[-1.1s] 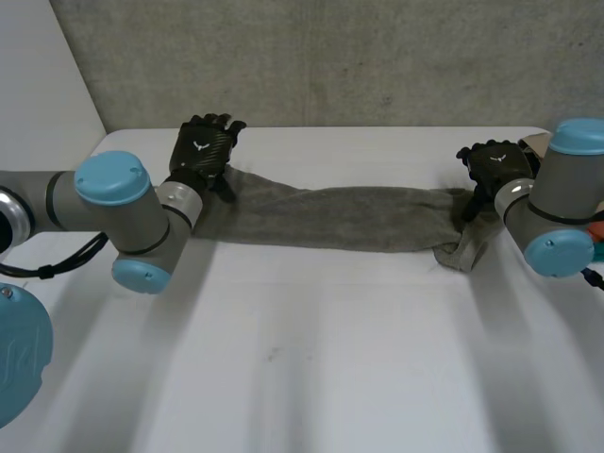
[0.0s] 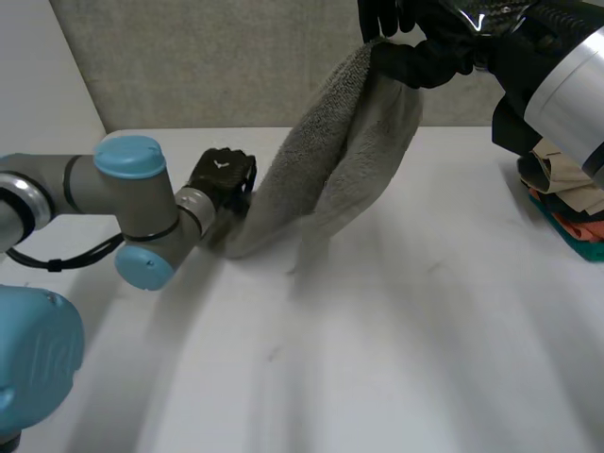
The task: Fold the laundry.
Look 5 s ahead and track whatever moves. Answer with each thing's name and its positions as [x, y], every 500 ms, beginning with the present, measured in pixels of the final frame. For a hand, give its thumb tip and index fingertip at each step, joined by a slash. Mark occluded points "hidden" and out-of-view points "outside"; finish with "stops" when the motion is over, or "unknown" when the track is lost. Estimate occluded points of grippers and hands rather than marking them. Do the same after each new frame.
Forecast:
grey towel: [321, 165] [325, 198] [320, 224] [325, 241] [324, 245] [330, 264] [325, 139] [336, 190] [347, 241] [345, 240] [342, 238]
left robot hand: [243, 210]/[249, 191] [210, 174]/[216, 152] [188, 260]/[199, 217] [176, 288]/[191, 228] [171, 290]/[183, 262] [128, 270]/[142, 248] [143, 147]/[145, 125] [155, 218]/[164, 196] [159, 260]/[171, 236] [156, 257]/[169, 234] [156, 255]/[168, 232]
right robot hand: [375, 57]/[369, 40] [435, 134]/[422, 116] [451, 222]/[434, 186] [462, 271]/[443, 217] [473, 276]/[461, 254] [533, 255]/[508, 238] [522, 141]/[508, 118] [502, 225]/[485, 188] [492, 289]/[471, 242] [489, 297]/[468, 247] [489, 299]/[469, 243]

